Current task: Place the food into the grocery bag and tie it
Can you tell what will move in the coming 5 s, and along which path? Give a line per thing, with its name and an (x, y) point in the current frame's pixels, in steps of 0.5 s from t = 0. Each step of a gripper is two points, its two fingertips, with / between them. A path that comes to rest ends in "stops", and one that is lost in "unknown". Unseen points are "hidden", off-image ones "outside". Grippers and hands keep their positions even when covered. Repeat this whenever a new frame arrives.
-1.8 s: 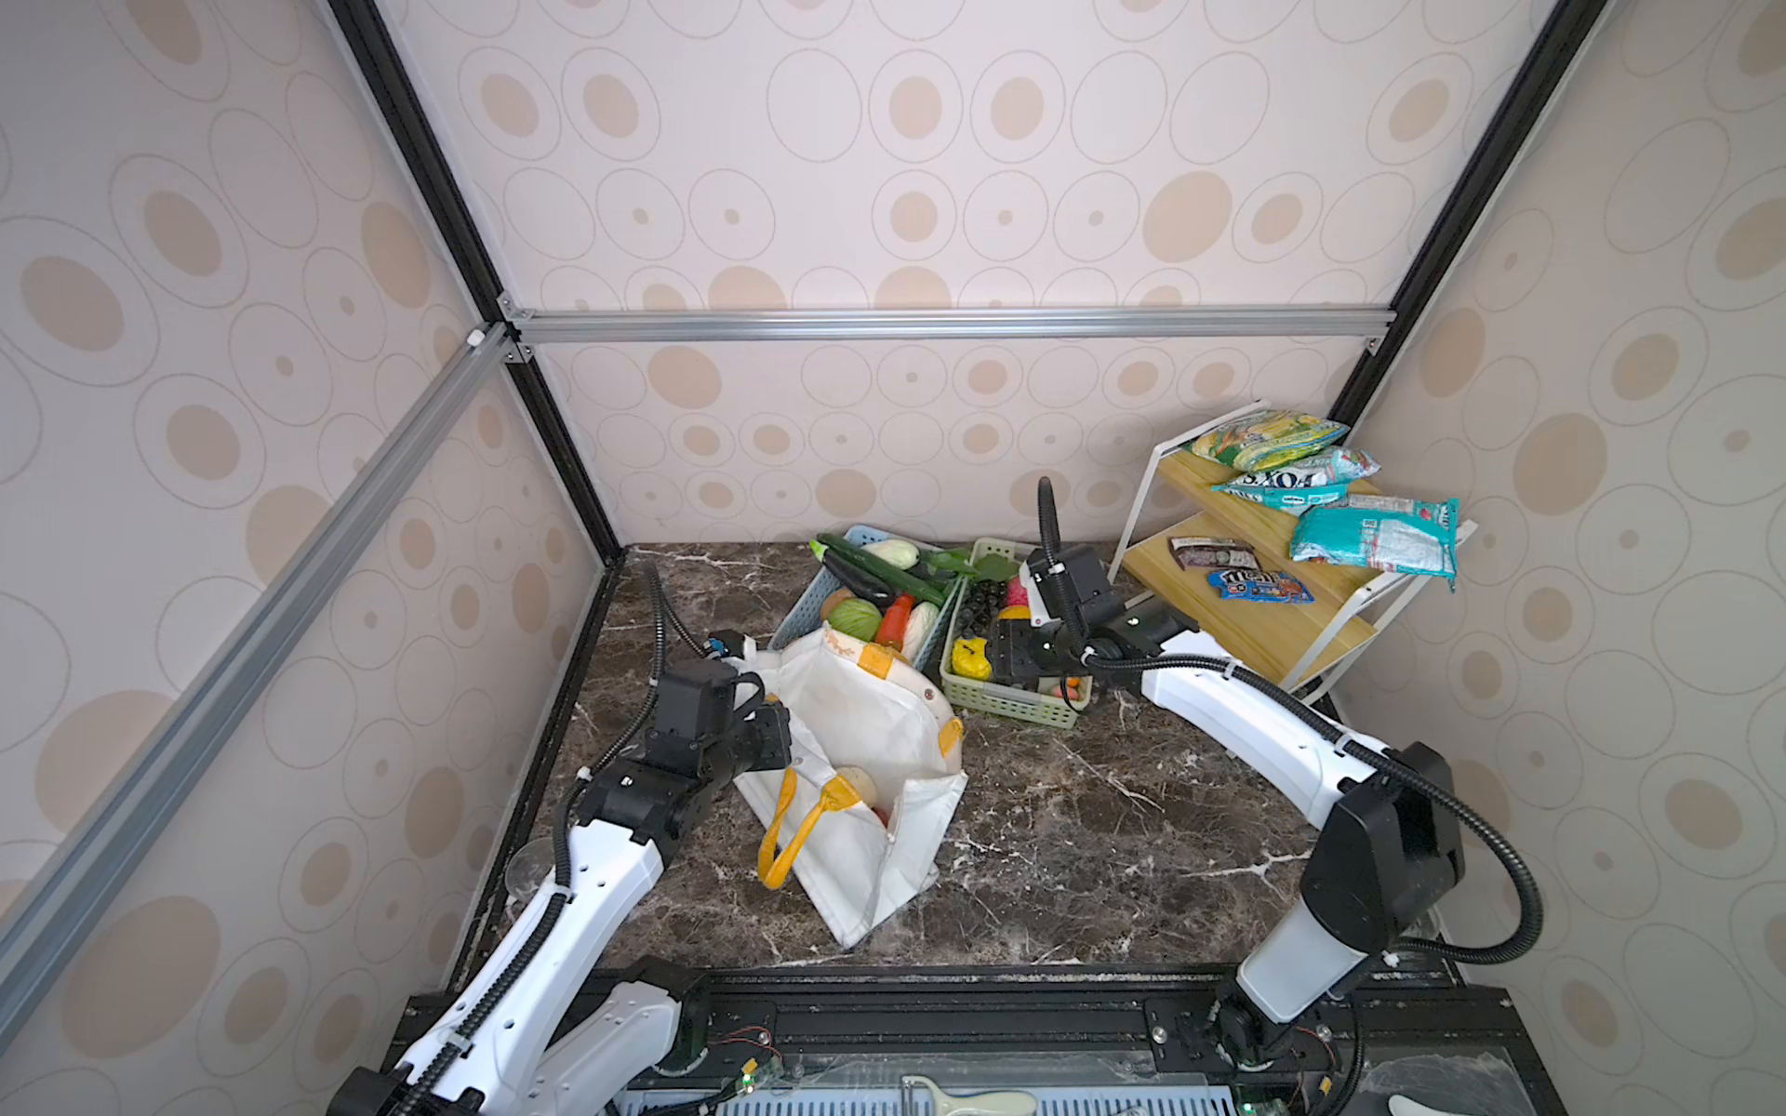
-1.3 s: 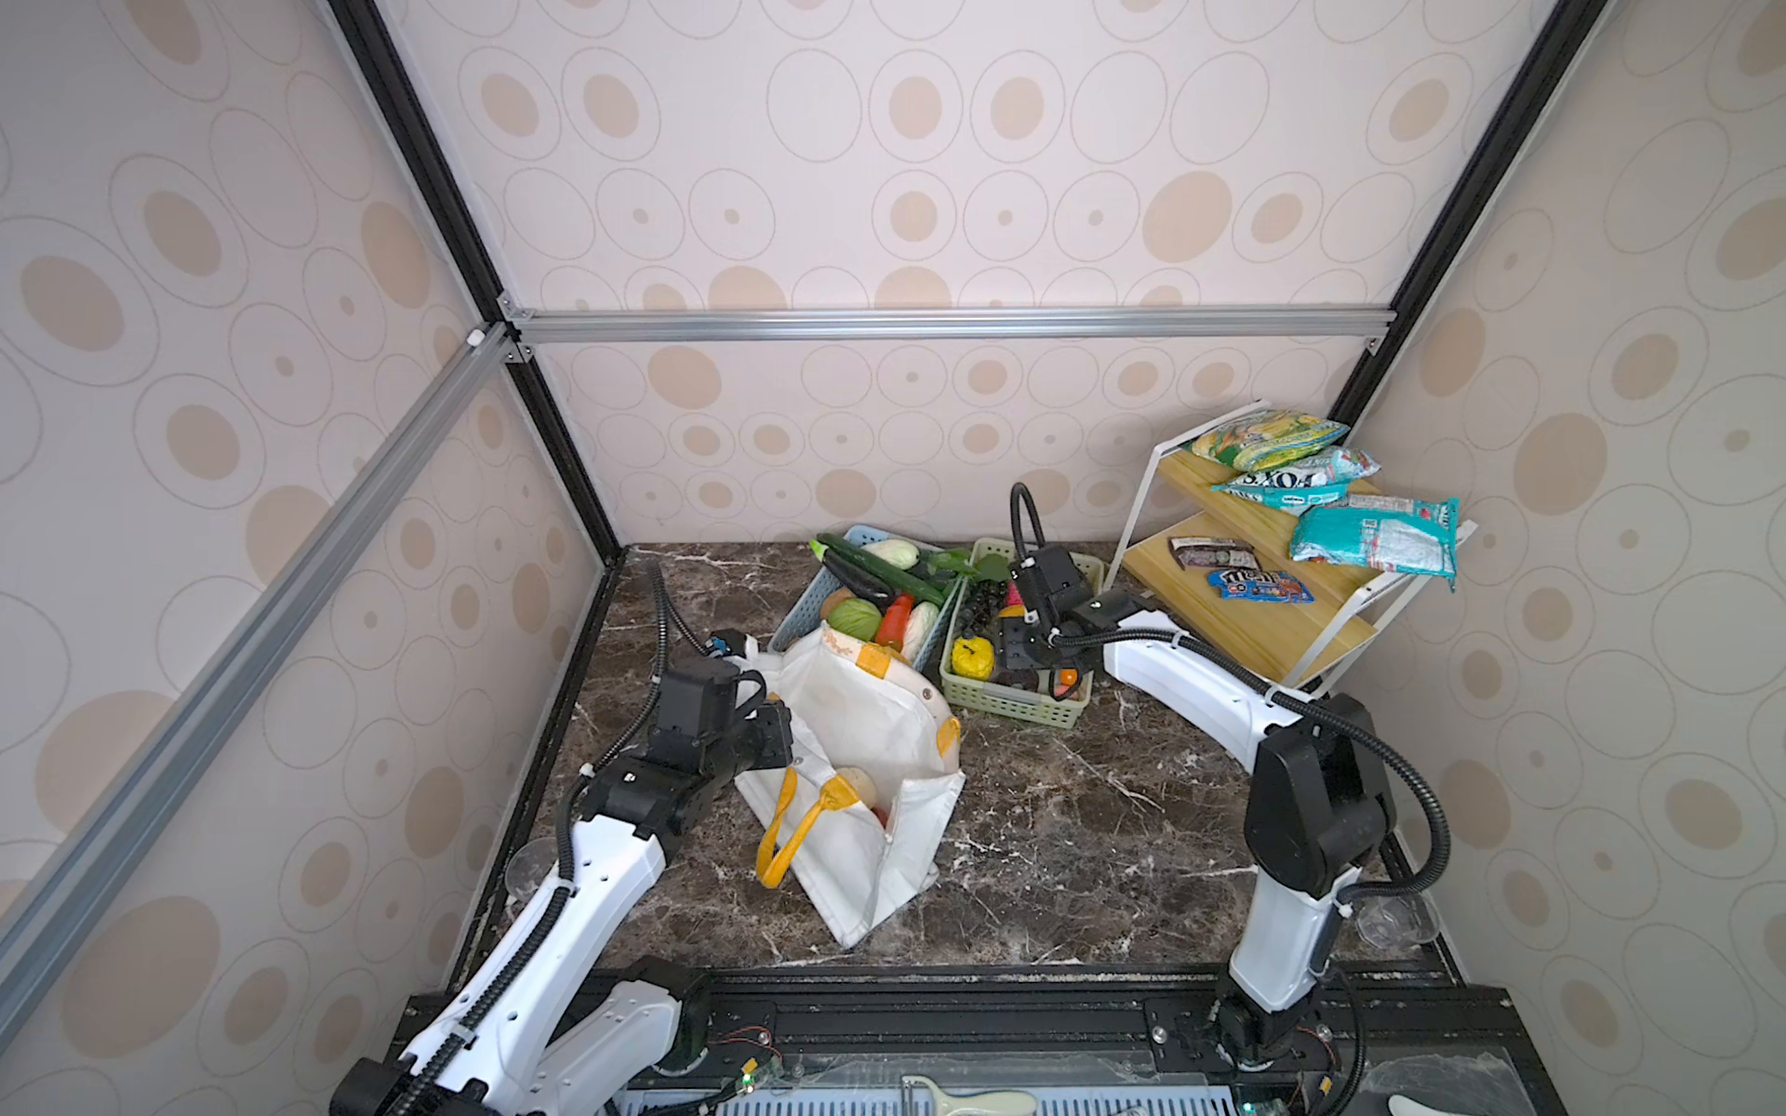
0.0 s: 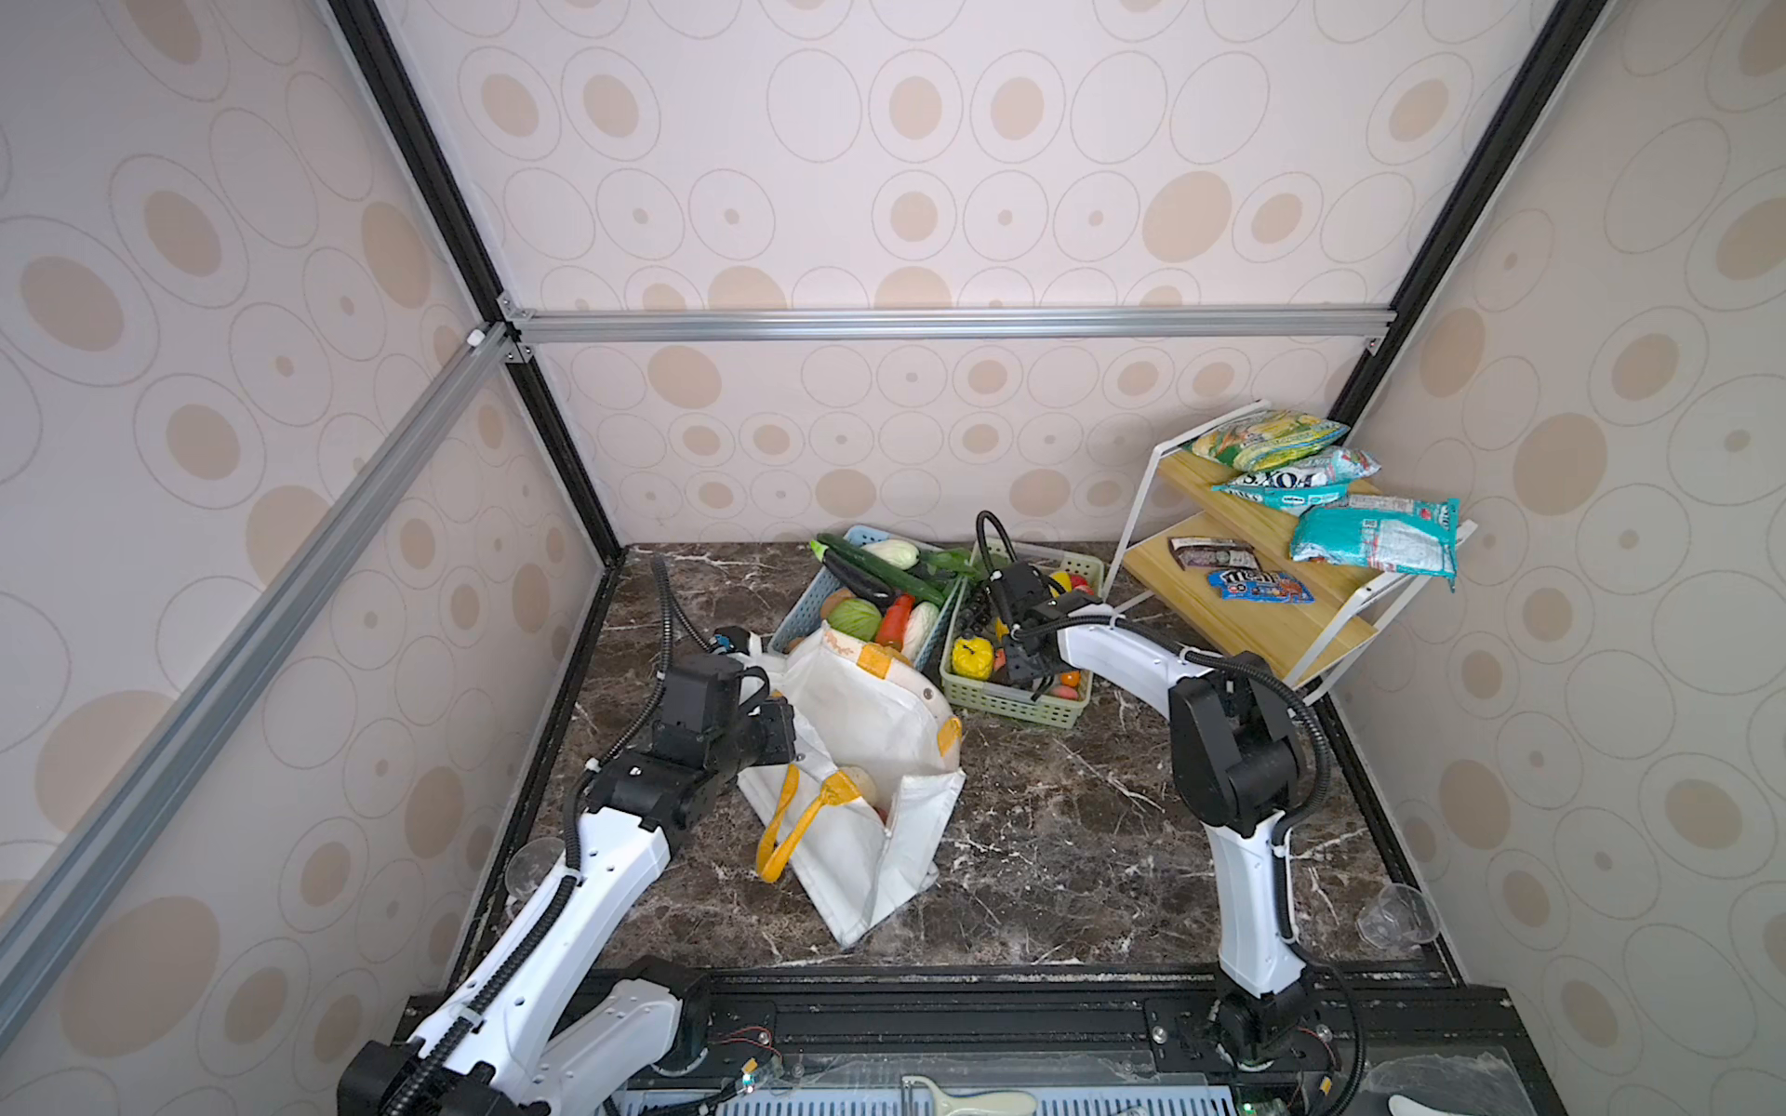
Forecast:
small orange fruit: (1066, 681) (1066, 681) (1066, 681) (1066, 681) (1067, 679) (1068, 676) (1069, 675) (1069, 675) hidden hidden (1027, 678)

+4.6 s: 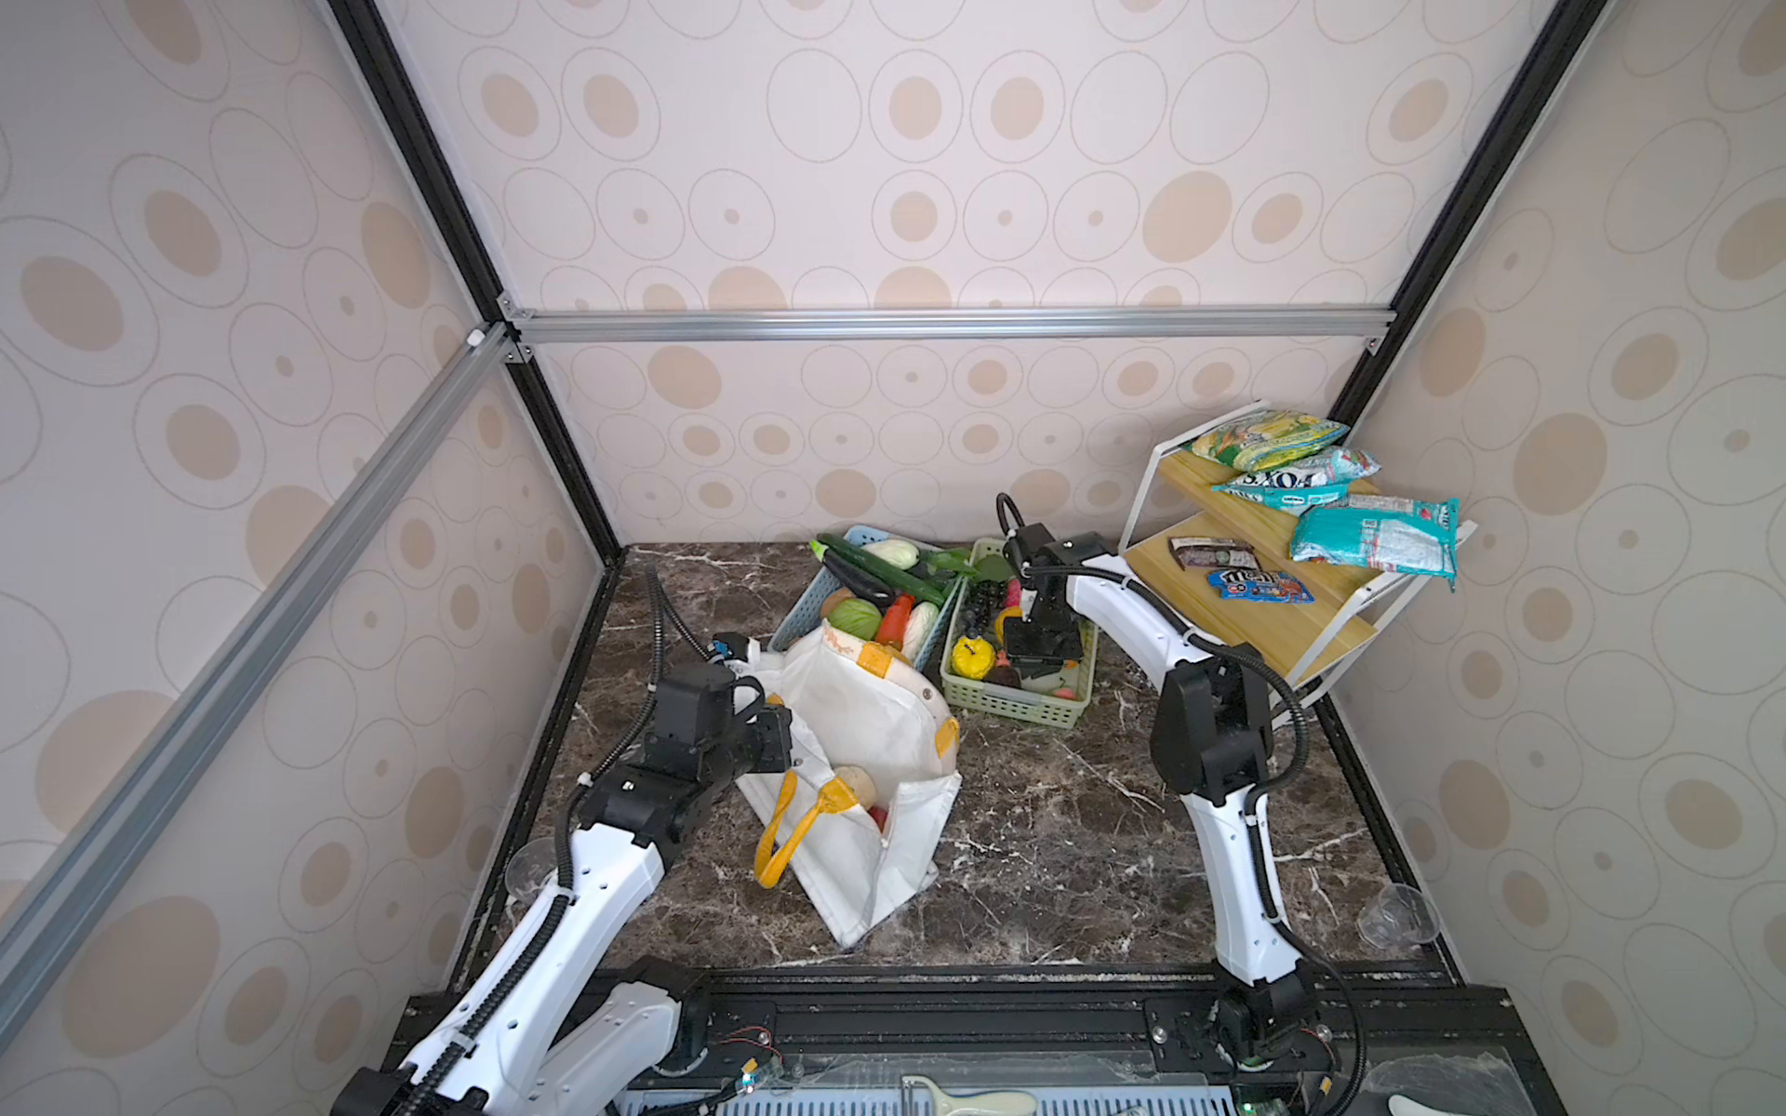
small orange fruit: hidden (1027, 678) (1027, 678) (1031, 681) (1034, 681) (1039, 659) (1024, 642) hidden hidden hidden hidden
right gripper: (1024, 672)/(1058, 670) (1038, 667)/(1080, 667) (1028, 667)/(1067, 669) (1024, 673)/(1057, 675) (1022, 675)/(1053, 675) (1027, 653)/(1056, 655) (1011, 634)/(1039, 635) (949, 657)/(971, 651) (891, 686)/(907, 675) (856, 718)/(873, 713) (848, 729)/(868, 727)

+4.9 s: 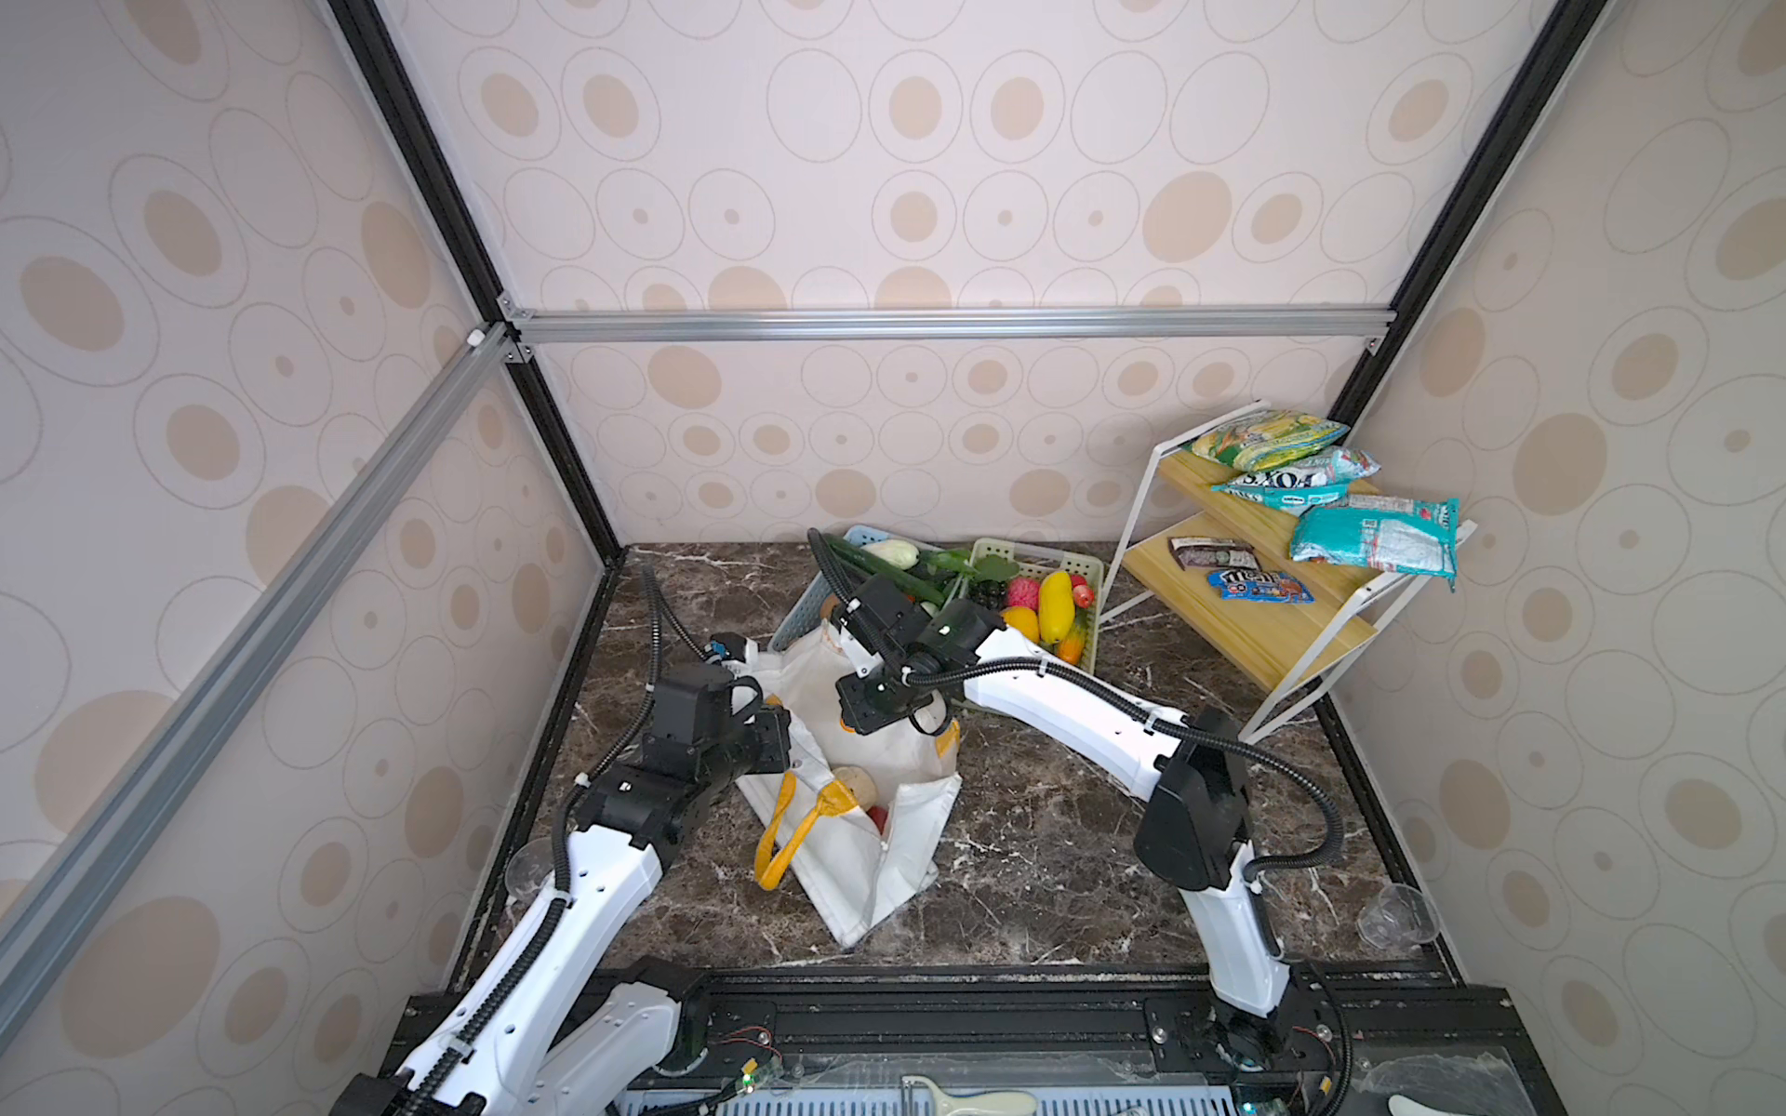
right gripper: (848, 728)/(868, 725) (845, 731)/(868, 732) (844, 722)/(868, 737) (902, 672)/(919, 696) (985, 661)/(1019, 671) (1032, 659)/(1073, 662) (1032, 671)/(1071, 672) (1032, 682)/(1069, 681) (1036, 684)/(1073, 681) stops

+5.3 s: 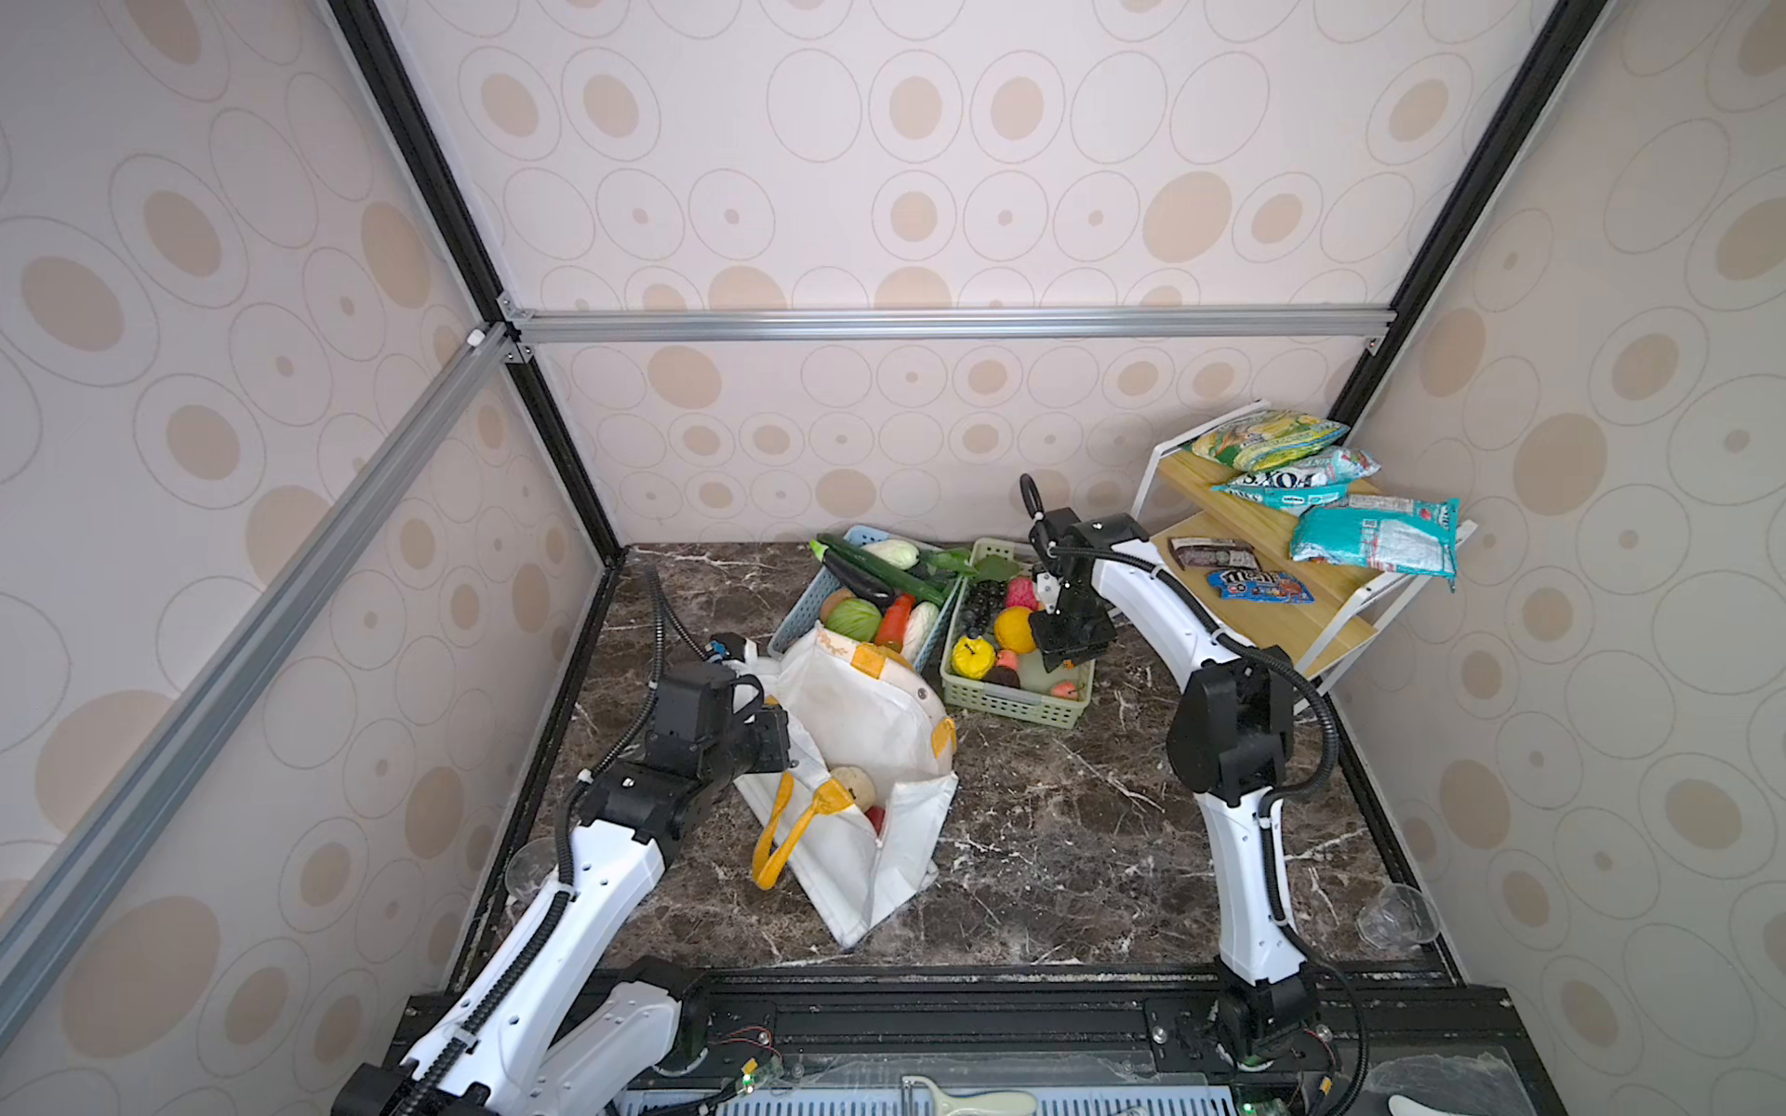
pink peach: (1066, 689) (1066, 689) (1069, 689) (1074, 689) (1066, 686) (1058, 670) (1044, 641) (995, 643) (932, 653) (876, 678) (862, 731)
right gripper: (1046, 667)/(1086, 661) (1048, 681)/(1087, 674) (1051, 687)/(1089, 679) (1055, 689)/(1091, 681) (1049, 684)/(1083, 678) (1041, 667)/(1074, 664) (1033, 638)/(1060, 639) (985, 637)/(1007, 645) (925, 644)/(940, 663) (868, 670)/(882, 692) (851, 725)/(871, 739)

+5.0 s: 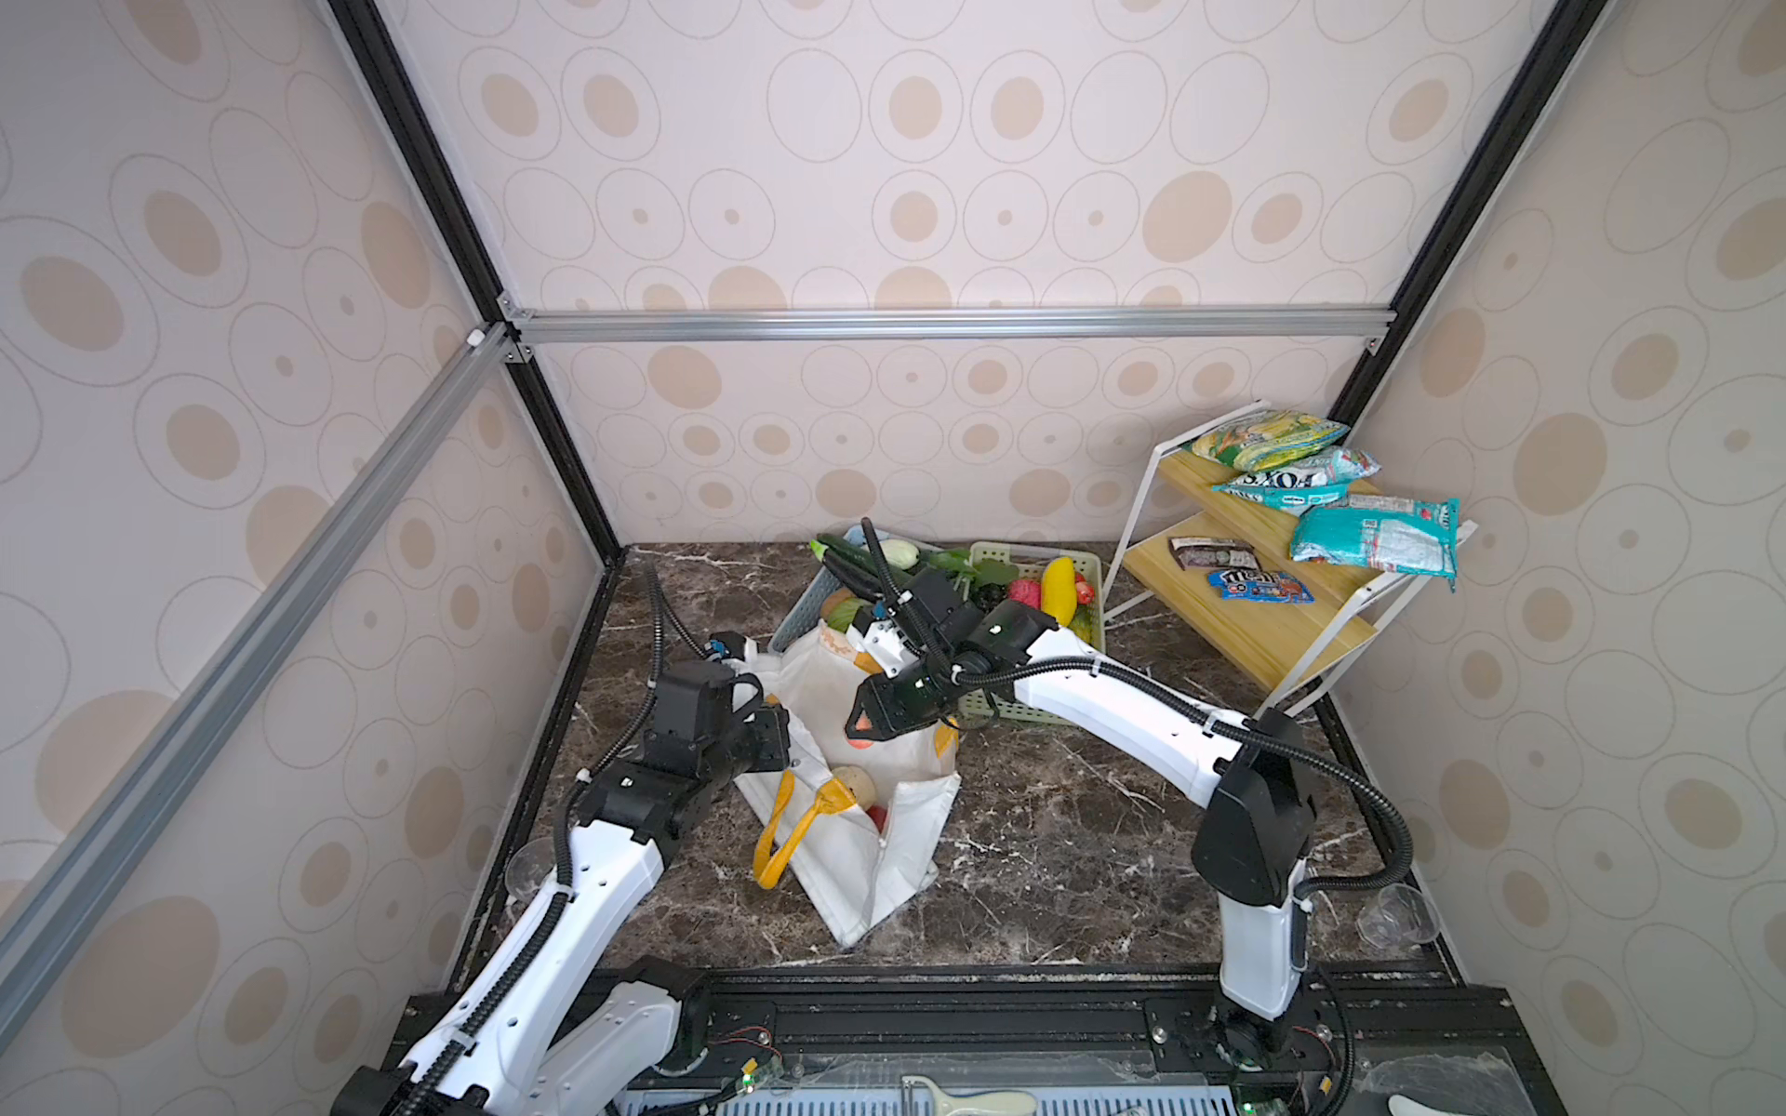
white tote bag with yellow handles: (848, 778) (848, 778) (848, 778) (853, 777) (858, 774) (859, 773) (858, 773) (852, 773) (841, 773) (814, 763) (813, 756)
pink peach: (862, 731) (858, 757) (857, 767) hidden hidden (815, 737) (815, 738) (810, 740) (800, 742) (781, 734) hidden
left gripper: (787, 725)/(781, 737) (787, 725)/(781, 737) (787, 725)/(781, 737) (787, 725)/(781, 737) (787, 725)/(781, 737) (787, 725)/(781, 737) (785, 725)/(779, 737) (782, 725)/(776, 737) (777, 725)/(771, 737) (761, 712)/(756, 723) (759, 701)/(753, 712)
right gripper: (851, 725)/(871, 739) (845, 753)/(865, 767) (837, 769)/(857, 785) (827, 766)/(848, 791) (824, 757)/(847, 786) (837, 743)/(859, 774) (893, 708)/(912, 737) (921, 691)/(937, 719) (909, 702)/(920, 732) (877, 709)/(889, 735) (909, 681)/(927, 701)

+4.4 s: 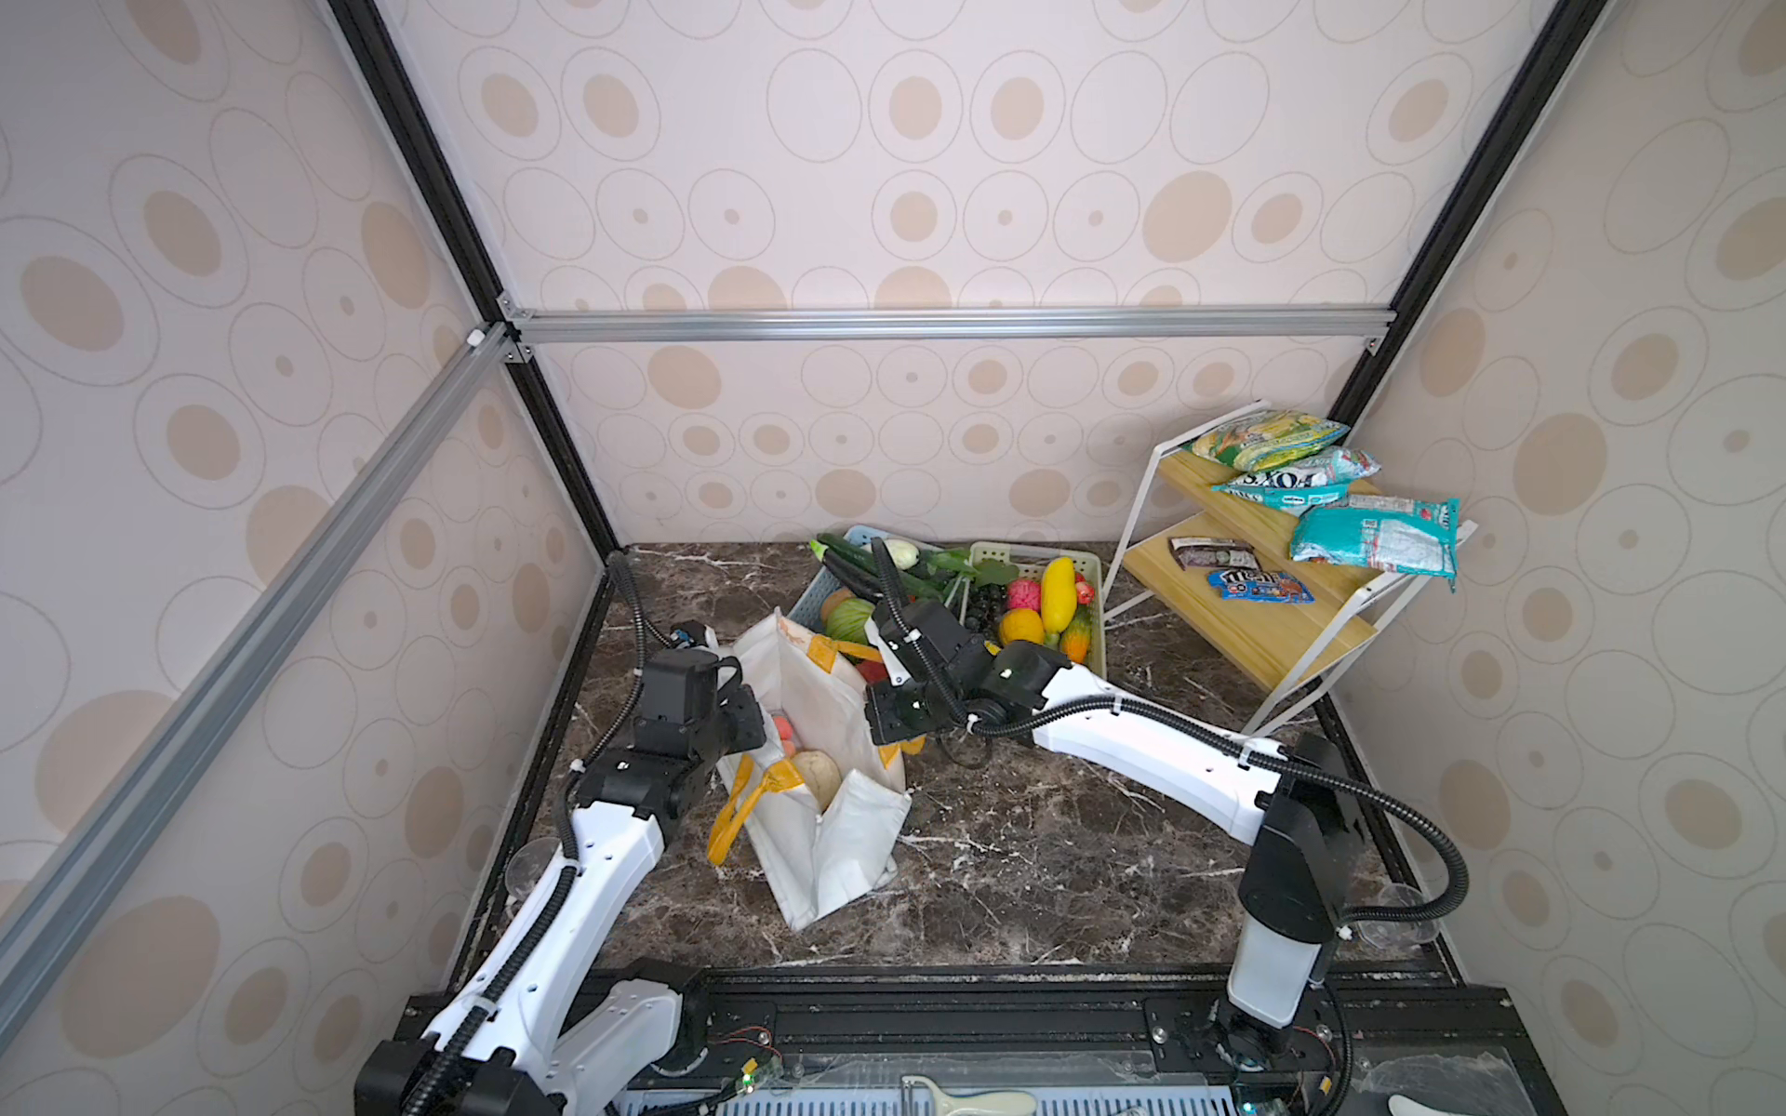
right gripper: (871, 714)/(882, 742) (902, 686)/(919, 708) (934, 658)/(956, 673) (966, 631)/(994, 639) (1007, 649)/(1040, 652) (1017, 669)/(1046, 671) (1023, 679)/(1048, 676) (1028, 685)/(1053, 679) (1031, 690)/(1054, 682) (1034, 677)/(1060, 672) (1034, 677)/(1060, 669)

